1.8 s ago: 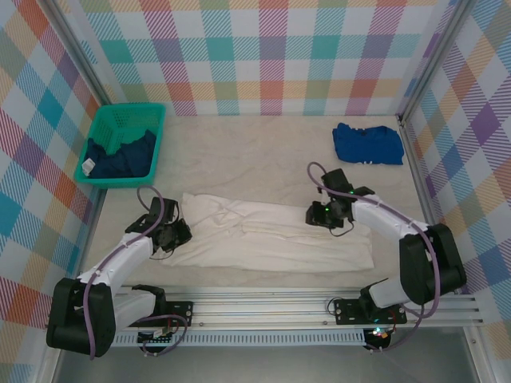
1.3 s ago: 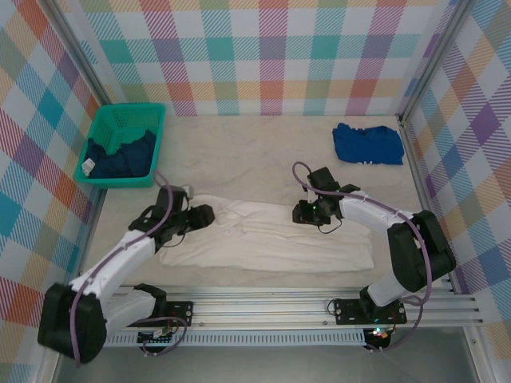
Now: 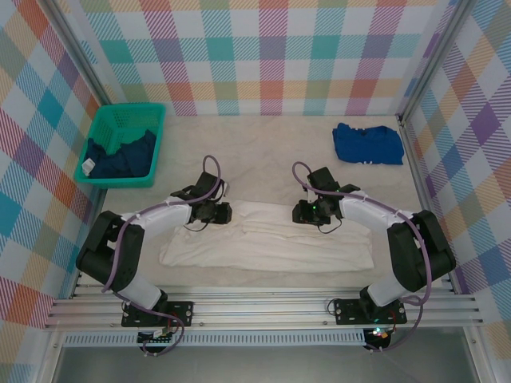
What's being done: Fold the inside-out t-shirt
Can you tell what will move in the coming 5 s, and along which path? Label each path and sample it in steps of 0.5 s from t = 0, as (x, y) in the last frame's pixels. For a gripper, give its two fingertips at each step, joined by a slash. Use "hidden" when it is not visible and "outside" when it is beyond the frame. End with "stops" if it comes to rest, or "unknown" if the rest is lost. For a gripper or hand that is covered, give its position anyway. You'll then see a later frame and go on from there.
robot's left gripper: (224, 216)/(228, 216) (227, 228)/(232, 228) (222, 222)/(234, 224) (227, 220)/(238, 222) (239, 229)/(239, 229) (231, 232)/(240, 233) (232, 235)/(243, 236) (239, 248)/(246, 249) (236, 221)/(249, 222) (241, 244)/(253, 246) (213, 224)/(227, 222)
robot's right gripper: (295, 219)/(304, 220) (295, 220)/(304, 221) (295, 220)/(304, 221) (295, 220)/(304, 221) (295, 220)/(304, 221) (295, 220)/(304, 221) (295, 220)/(304, 221) (295, 221)/(304, 222) (296, 221)/(304, 223) (296, 222)/(305, 223) (277, 223)/(286, 223)

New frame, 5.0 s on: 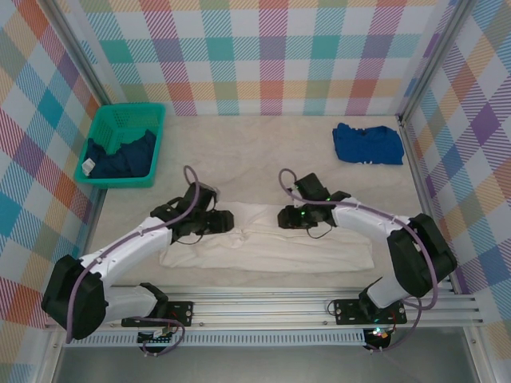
white t-shirt: (268, 237) (268, 237) (268, 237) (268, 237) (268, 237) (268, 237) (267, 236) (265, 235) (234, 222) (250, 224) (268, 230)
robot's left gripper: (216, 224)/(230, 222) (202, 244)/(209, 241) (202, 252)/(208, 250) (173, 233)/(194, 223) (170, 227)/(196, 217) (177, 229)/(200, 220) (198, 235)/(209, 230) (202, 228)/(203, 228) (163, 191)/(163, 191) (226, 188)/(227, 188) (273, 215)/(274, 215)
robot's right gripper: (280, 223)/(289, 223) (226, 231)/(232, 229) (230, 251)/(233, 250) (230, 246)/(235, 244) (243, 230)/(249, 228) (248, 235)/(254, 233) (248, 235)/(254, 233) (251, 233)/(257, 232) (277, 210)/(284, 209) (304, 212)/(312, 213) (319, 213)/(327, 215)

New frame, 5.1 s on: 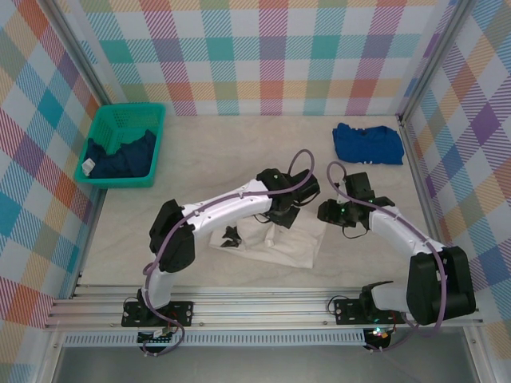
robot's left gripper: (277, 216)/(277, 216) (301, 229)/(315, 236) (261, 212)/(279, 215) (258, 238)/(274, 237) (298, 248)/(313, 254) (243, 219)/(261, 219) (243, 230)/(260, 230) (287, 244)/(302, 252) (300, 259)/(310, 273) (302, 262)/(304, 265) (302, 259)/(307, 268)
robot's right gripper: (320, 214)/(328, 216) (336, 209)/(344, 213) (311, 209)/(325, 211) (290, 210)/(301, 209) (324, 216)/(333, 220) (294, 219)/(310, 220) (314, 211)/(314, 211) (330, 215)/(339, 218) (330, 217)/(341, 222) stops

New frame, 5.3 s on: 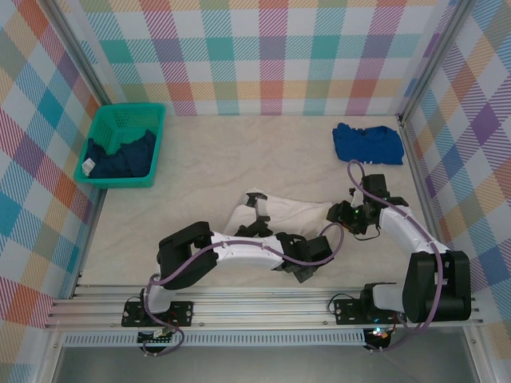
white t-shirt: (278, 231) (281, 231) (285, 231) (285, 231) (284, 231) (272, 226) stops
robot's left gripper: (303, 262)/(306, 265) (312, 260)/(312, 260) (326, 253)/(330, 258) (296, 229)/(308, 239) (258, 214)/(272, 216) (248, 238)/(263, 242) (230, 219)/(242, 219) (230, 247)/(234, 248) (220, 205)/(238, 204) (227, 189)/(245, 187) (240, 190)/(250, 188)
robot's right gripper: (329, 218)/(339, 224) (329, 219)/(338, 225) (335, 218)/(344, 225) (331, 220)/(341, 225) (319, 225)/(327, 229) (268, 178)/(276, 179) (297, 210)/(308, 211) (297, 207)/(305, 207) (302, 181)/(317, 183) (287, 184)/(304, 187) (286, 187)/(297, 189)

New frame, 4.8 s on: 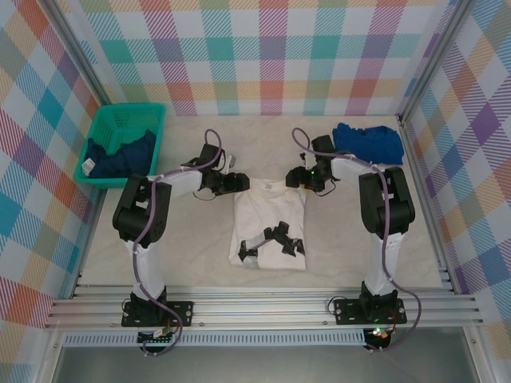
white t-shirt: (269, 223) (269, 224) (268, 210) (268, 159) (267, 156) (276, 179) (285, 203) (289, 212) stops
robot's left gripper: (234, 190)/(249, 187) (246, 191)/(252, 189) (249, 185)/(250, 184) (247, 112)/(247, 112) (246, 161)/(247, 161) (260, 203)/(260, 203) (256, 204)/(261, 203) (242, 190)/(256, 189) (256, 201)/(269, 201) (256, 201)/(270, 202) (261, 221)/(275, 222)
robot's right gripper: (287, 185)/(301, 188) (280, 191)/(286, 193) (284, 187)/(285, 187) (280, 113)/(281, 113) (285, 163)/(286, 163) (301, 203)/(302, 203) (303, 199)/(306, 199) (309, 183)/(321, 183) (301, 197)/(309, 199) (313, 192)/(327, 194) (307, 206)/(323, 213)

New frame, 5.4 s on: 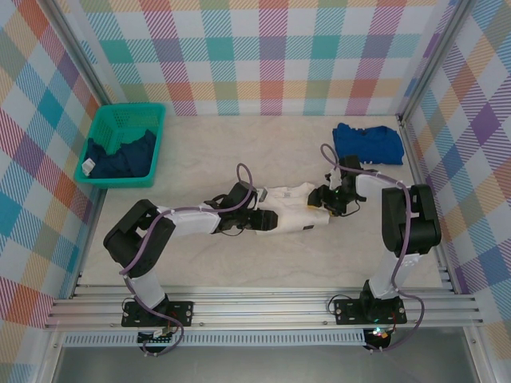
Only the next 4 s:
white t-shirt: (291, 209) (287, 206) (303, 177) (327, 150) (352, 124) (365, 135) (369, 139) stops
robot's left gripper: (261, 220)/(275, 221) (260, 220)/(274, 221) (242, 184)/(260, 186) (229, 188)/(248, 190) (228, 188)/(247, 191) (229, 190)/(248, 193) (229, 194)/(248, 197) (194, 187)/(222, 185) (153, 196)/(181, 190)
robot's right gripper: (308, 205)/(319, 211) (303, 202)/(305, 202) (322, 164)/(324, 163) (340, 125)/(342, 125) (363, 110)/(365, 109) (384, 130)/(386, 130) (390, 133)/(409, 132) (364, 135)/(389, 138) (342, 197)/(369, 200)

